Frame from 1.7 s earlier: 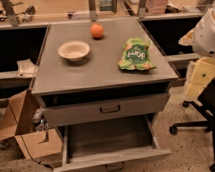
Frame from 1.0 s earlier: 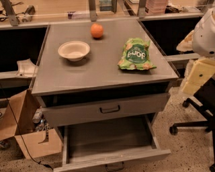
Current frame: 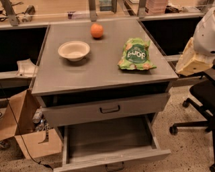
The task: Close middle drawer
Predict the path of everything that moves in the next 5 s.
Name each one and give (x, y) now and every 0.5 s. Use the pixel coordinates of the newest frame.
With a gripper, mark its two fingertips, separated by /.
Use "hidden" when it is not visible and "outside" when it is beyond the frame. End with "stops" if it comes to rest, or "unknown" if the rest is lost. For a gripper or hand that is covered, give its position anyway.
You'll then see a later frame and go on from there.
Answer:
robot gripper: (177, 72)/(177, 69) (178, 91)/(178, 88) (175, 111)/(175, 107) (175, 112)/(175, 109) (172, 122)/(171, 119) (166, 138)/(166, 135) (161, 153)/(161, 150) (157, 167)/(157, 164) (153, 171)/(154, 168) (151, 171)/(152, 170) outside

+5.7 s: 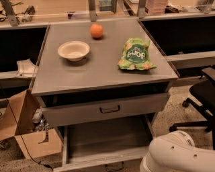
robot gripper: outside outside outside outside outside (140, 171)/(141, 170) (141, 171)/(141, 170) (142, 171)/(142, 169) (138, 171)/(139, 168) (136, 167)/(136, 164) (133, 164)/(133, 161)

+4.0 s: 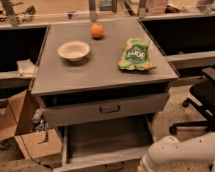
gray drawer with black handle: (110, 144) (110, 144) (110, 143) (110, 143) (110, 143) (109, 143) (109, 142) (109, 142) (109, 140) stops
robot gripper: (138, 171)/(139, 168) (136, 167)/(136, 164) (133, 164)/(133, 161) (132, 162)/(132, 159) (135, 164)/(134, 161) (137, 164)/(137, 161) (135, 163)/(135, 159) (133, 160)/(133, 157) (129, 158)/(129, 155) (126, 156)/(126, 153) (126, 156)/(126, 153)

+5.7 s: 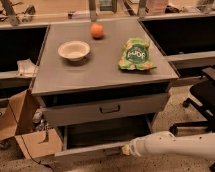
gray drawer with black handle: (108, 136) (108, 136) (107, 135) (107, 134) (107, 133) (107, 131) (106, 129) (106, 129) (106, 128) stops
robot gripper: (123, 151)/(123, 148) (123, 150)/(123, 147) (123, 148)/(123, 145) (122, 147)/(122, 144) (120, 145)/(120, 142) (119, 143)/(119, 140) (118, 139)/(118, 136) (118, 138)/(118, 135) (116, 134)/(116, 132) (115, 131)/(115, 128) (119, 131)/(119, 129)

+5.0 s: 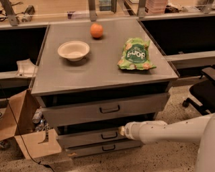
robot gripper: (119, 131)/(119, 129) (125, 134)/(125, 131) (126, 136)/(127, 133) (122, 138)/(122, 135) (120, 136)/(120, 133) (119, 135)/(120, 132) stops

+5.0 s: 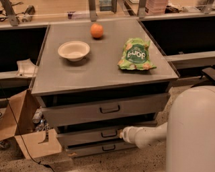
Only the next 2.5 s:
robot gripper: (118, 134)/(119, 131) (118, 134)/(118, 131) (118, 134)/(118, 131) (117, 134)/(117, 131) (122, 138)/(122, 135) (128, 142)/(128, 139)

